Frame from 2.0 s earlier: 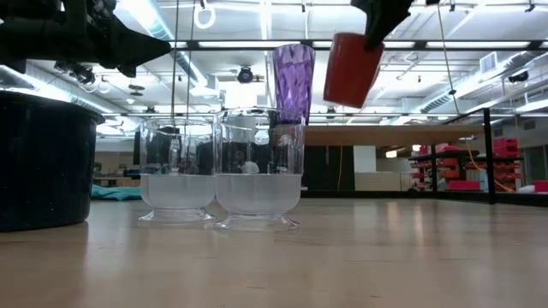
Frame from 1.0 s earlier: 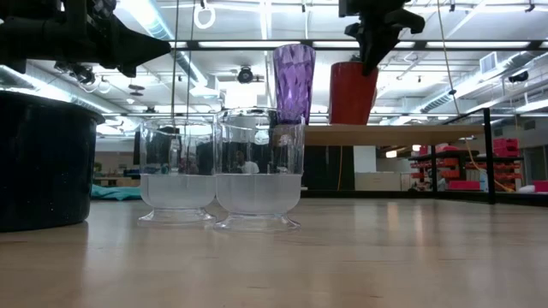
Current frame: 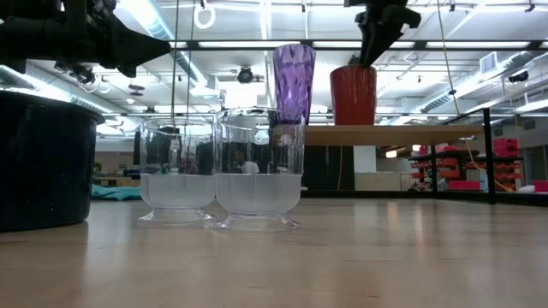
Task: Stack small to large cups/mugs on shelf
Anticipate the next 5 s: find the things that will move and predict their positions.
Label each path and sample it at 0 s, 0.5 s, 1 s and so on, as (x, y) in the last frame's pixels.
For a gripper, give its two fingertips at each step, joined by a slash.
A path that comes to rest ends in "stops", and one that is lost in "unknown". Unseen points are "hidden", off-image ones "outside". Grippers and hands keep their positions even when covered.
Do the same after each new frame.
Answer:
red mug: (354, 96) (354, 96) (353, 96) (347, 96) (341, 96) stops
robot's left gripper: (170, 48)/(169, 47) (170, 48)/(169, 47) (170, 48)/(169, 47) (170, 48)/(169, 47) (170, 48)/(169, 47) (170, 48)/(169, 47) (170, 48)/(169, 47) (170, 48)/(169, 47) (168, 42)/(167, 39) (96, 69)/(96, 68) (67, 104)/(55, 90)
robot's right gripper: (367, 65)/(362, 64) (380, 66)/(384, 63) (374, 97)/(377, 94) (364, 95)/(367, 93) (359, 93)/(362, 91) (366, 87)/(370, 85) (377, 65)/(381, 70) (336, 42)/(337, 50) (346, 41)/(345, 50) (352, 50)/(351, 59) (351, 50)/(350, 59)

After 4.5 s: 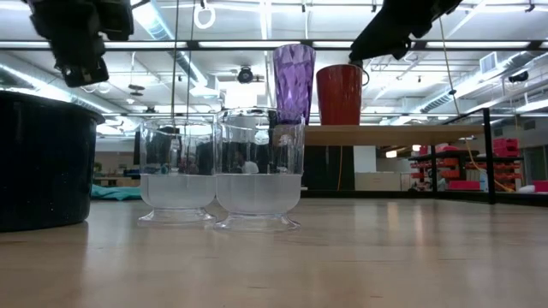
black enamel mug: (41, 160) (42, 160) (43, 161) (66, 165) (137, 171) (207, 172) stops
black enamel mug: hidden hidden hidden hidden hidden hidden hidden hidden hidden (63, 169) (90, 170)
robot's left gripper: (96, 69)/(96, 68) (67, 104)/(55, 90) (64, 140)/(45, 134) (104, 161)/(94, 163) (165, 159)/(161, 162) (241, 132)/(238, 135) (186, 96)/(182, 93) outside outside (88, 154)/(86, 155) (148, 155)/(148, 155)

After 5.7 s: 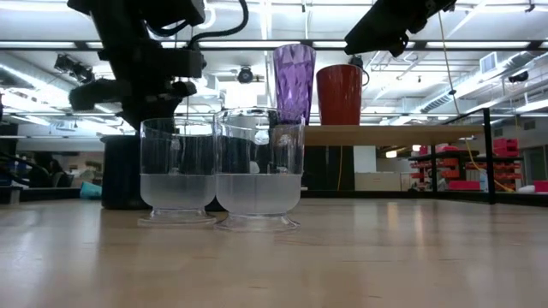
black enamel mug: (207, 172) (207, 172) (207, 172) (210, 172) (217, 172) (228, 173) (233, 173) (233, 173) (234, 173) (246, 167) (307, 124)
robot's left gripper: (169, 154)/(168, 154) (150, 138)/(147, 138) (201, 123)/(201, 123) (206, 161)/(206, 160) (250, 154)/(244, 155) (251, 139)/(245, 138) (226, 116)/(221, 114) (208, 110)/(205, 107) (206, 91)/(202, 87) (200, 91)/(197, 88) (188, 94)/(184, 91)
robot's right gripper: (346, 43)/(346, 52) (346, 43)/(346, 52) (346, 44)/(345, 53) (346, 43)/(345, 52) (346, 44)/(345, 53) (336, 66)/(336, 73) (297, 131)/(298, 138) (273, 151)/(275, 157) (264, 168)/(267, 171) (283, 163)/(283, 164) (343, 114)/(342, 116)

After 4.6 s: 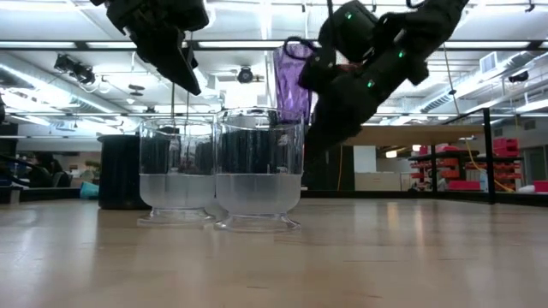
black enamel mug: (248, 165) (322, 114) (370, 92) (397, 87) (407, 93) (403, 98) (396, 103) (397, 104) stops
robot's left gripper: (198, 93)/(195, 89) (186, 95)/(182, 91) stops
robot's right gripper: (292, 156)/(292, 157) (359, 104)/(357, 107) (413, 83)/(412, 86) (430, 82)/(430, 84) (431, 84)/(432, 85) (423, 85)/(424, 86) (420, 102)/(422, 102) (425, 107)/(429, 106) (431, 109)/(436, 107) (432, 99)/(438, 99) (430, 111)/(434, 109)

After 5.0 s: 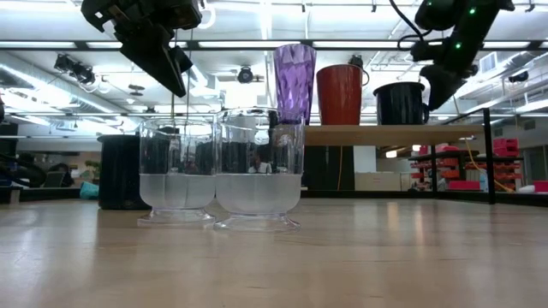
black enamel mug: (401, 104) (401, 105) (395, 105) (395, 105) (395, 106) (395, 106) (396, 106) (396, 106) (393, 105) (391, 104) (389, 104)
robot's right gripper: (430, 111)/(434, 109) (426, 109)/(432, 107) (420, 107)/(423, 106) (400, 69)/(403, 71) (381, 98)/(385, 97) (384, 92)/(385, 93) (382, 81)/(383, 82) (382, 94)/(386, 95) (379, 101)/(381, 103) (374, 93)/(374, 96) (378, 89)/(378, 91)

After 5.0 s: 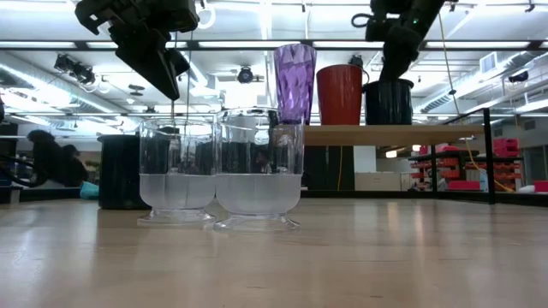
robot's right gripper: (378, 89)/(378, 91) (407, 80)/(411, 81) (422, 102)/(427, 103) (413, 105)/(418, 106) (428, 94)/(432, 97) (407, 95)/(411, 98) (397, 97)/(402, 99) (394, 98)/(400, 100) (380, 105)/(385, 106) (375, 108)/(380, 109) (389, 114)/(393, 114)

